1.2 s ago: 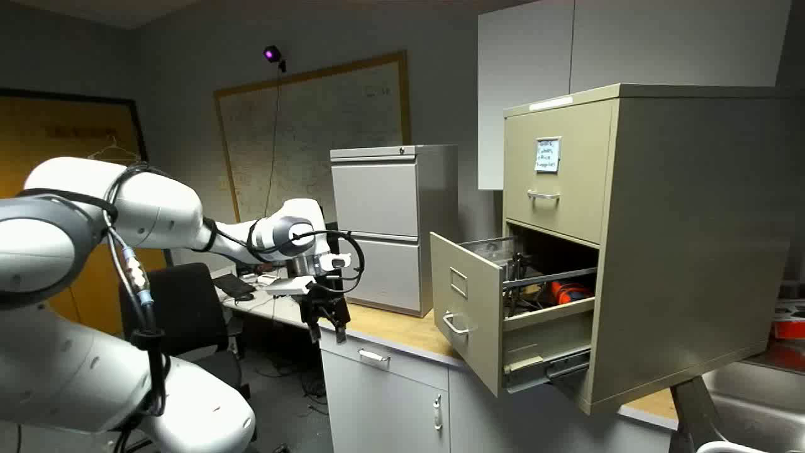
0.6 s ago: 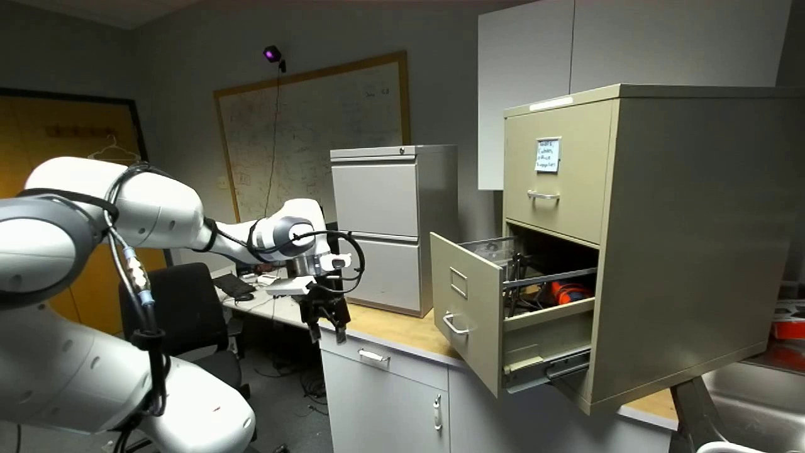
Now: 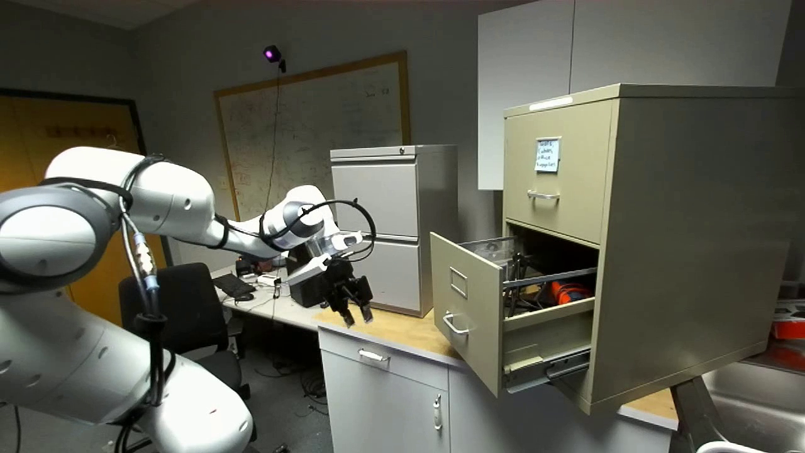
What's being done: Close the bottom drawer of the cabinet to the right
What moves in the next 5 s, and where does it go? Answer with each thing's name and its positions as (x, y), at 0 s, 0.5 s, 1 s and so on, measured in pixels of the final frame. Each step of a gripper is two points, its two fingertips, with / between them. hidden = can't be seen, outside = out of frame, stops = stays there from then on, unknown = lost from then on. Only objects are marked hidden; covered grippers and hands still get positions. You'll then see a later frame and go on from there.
beige filing cabinet drawer: (513, 310) (513, 310) (529, 305) (548, 300) (565, 296) (565, 296) (567, 295) (570, 294) (575, 294) stops
gripper: (369, 320)/(351, 324) (413, 285)/(409, 288) (457, 290)/(457, 290) (497, 279)/(497, 279) (510, 276)/(510, 276) (521, 287)/(521, 287) (529, 294)/(526, 294) (531, 291)/(531, 291) (541, 288)/(541, 288) (549, 287)/(549, 287) (559, 288)/(559, 288)

